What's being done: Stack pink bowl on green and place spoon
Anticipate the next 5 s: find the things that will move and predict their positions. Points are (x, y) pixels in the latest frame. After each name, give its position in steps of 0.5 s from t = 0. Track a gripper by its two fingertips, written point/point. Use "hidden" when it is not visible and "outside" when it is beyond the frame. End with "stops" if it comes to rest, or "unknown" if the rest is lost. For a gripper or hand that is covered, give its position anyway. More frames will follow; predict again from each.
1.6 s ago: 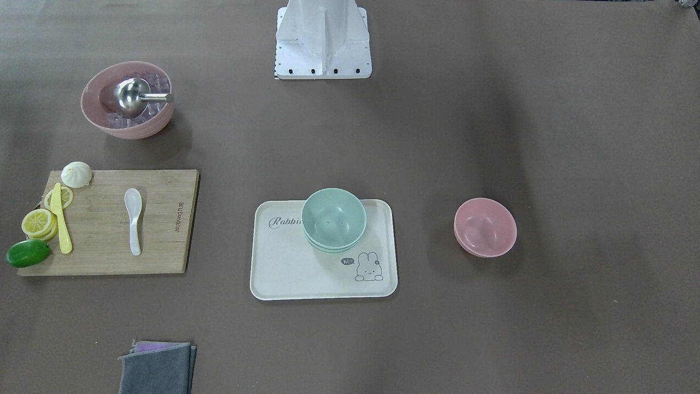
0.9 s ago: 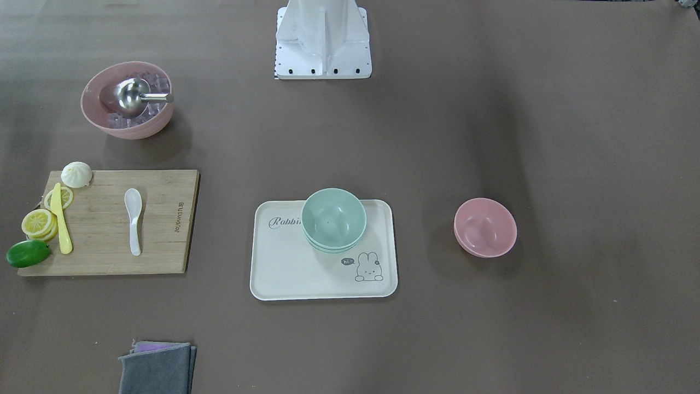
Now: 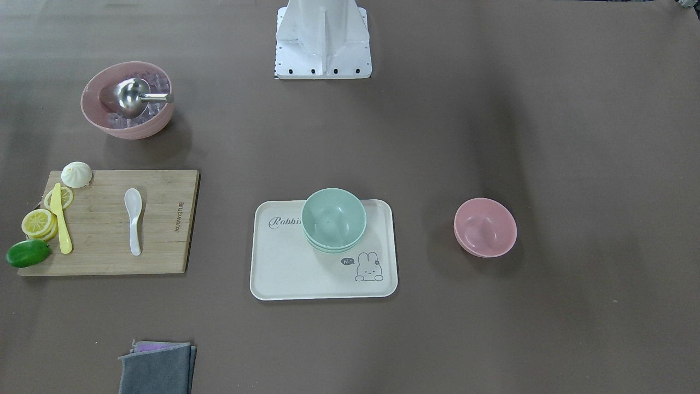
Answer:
small pink bowl: (486, 228) (486, 228) (486, 228) (486, 228) (486, 228) (486, 228) (486, 228) (486, 228) (488, 223) (491, 216) (493, 209)
robot's left gripper: outside outside outside outside outside outside (659, 209)/(617, 205) (545, 238)/(509, 237) (528, 239)/(501, 238) (516, 228)/(498, 226) (512, 211)/(510, 211)

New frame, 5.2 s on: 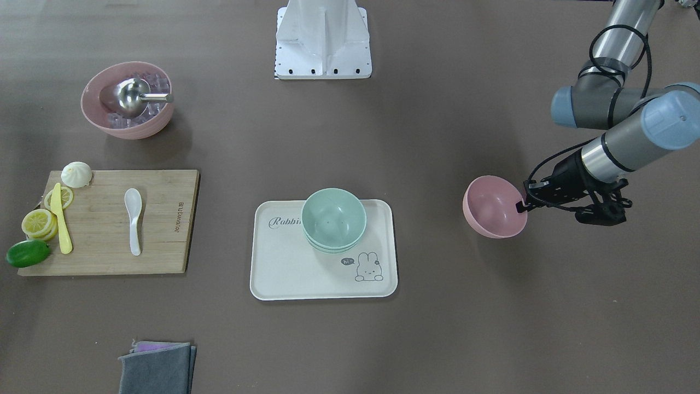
small pink bowl: (494, 207) (490, 212) (485, 217) (481, 221) (481, 221) (480, 221) (465, 221) (438, 220) (408, 218) (374, 214) (339, 210)
white spoon: (133, 218) (133, 218) (133, 218) (133, 218) (132, 219) (131, 220) (122, 222) (107, 226) (98, 228) stops
robot's left gripper: (519, 210)/(518, 210) (527, 213)/(526, 212) (514, 219)/(512, 219) (507, 221)/(505, 221) (506, 220)/(505, 220) (506, 220)/(504, 220) (506, 220)/(505, 220) (492, 220)/(491, 220) (419, 215)/(417, 215) (369, 201)/(368, 202) (365, 205)/(364, 205)
robot's right gripper: outside (64, 212)/(17, 214) (145, 229)/(101, 230) (159, 226)/(120, 228) (152, 227)/(116, 232) (145, 231)/(122, 234) (136, 234)/(132, 235) (119, 240)/(115, 240) (103, 242)/(99, 243) stops

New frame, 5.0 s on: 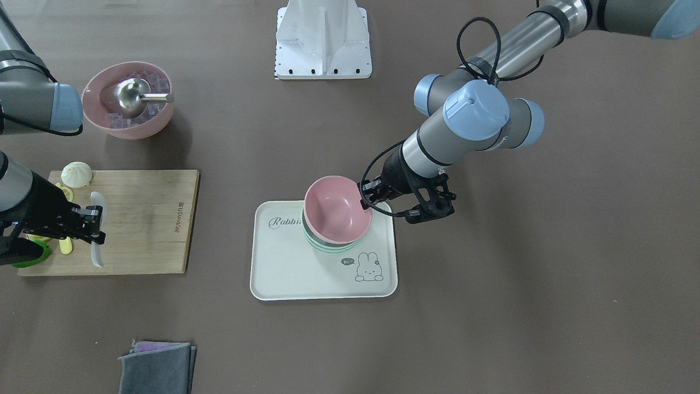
white spoon: (96, 228) (97, 228) (106, 227) (131, 224) (175, 226) (242, 230) (309, 235) (327, 235) stops
robot's left gripper: (365, 205)/(363, 205) (360, 202)/(359, 202) (361, 200)/(354, 201) (388, 207)/(353, 211) (457, 217)/(423, 219) (523, 211)/(489, 207) (528, 211)/(494, 207) (528, 211)/(495, 208) (544, 212)/(510, 208) (594, 219)/(559, 217) (699, 212)/(658, 208)
robot's right gripper: (105, 242)/(101, 242) (106, 242)/(102, 243) (106, 243)/(102, 243) (116, 244)/(112, 244) (199, 229)/(195, 229) (288, 221)/(285, 221) (314, 220)/(309, 221) (337, 227)/(320, 227) (333, 217)/(293, 218) (212, 222)/(167, 225) (74, 201)/(16, 209)

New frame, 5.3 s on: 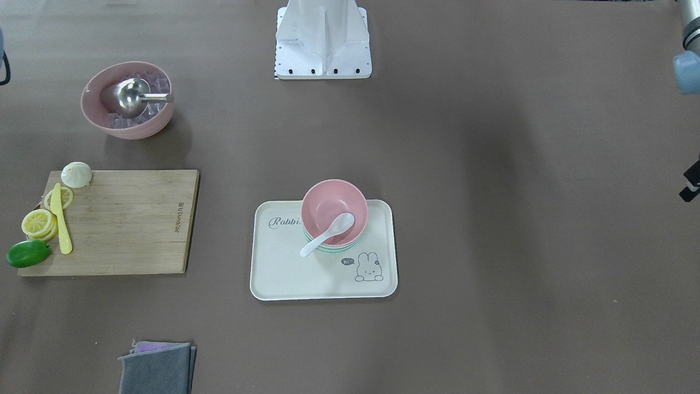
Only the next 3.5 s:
robot's left gripper: outside/(684, 200) outside outside outside outside stops

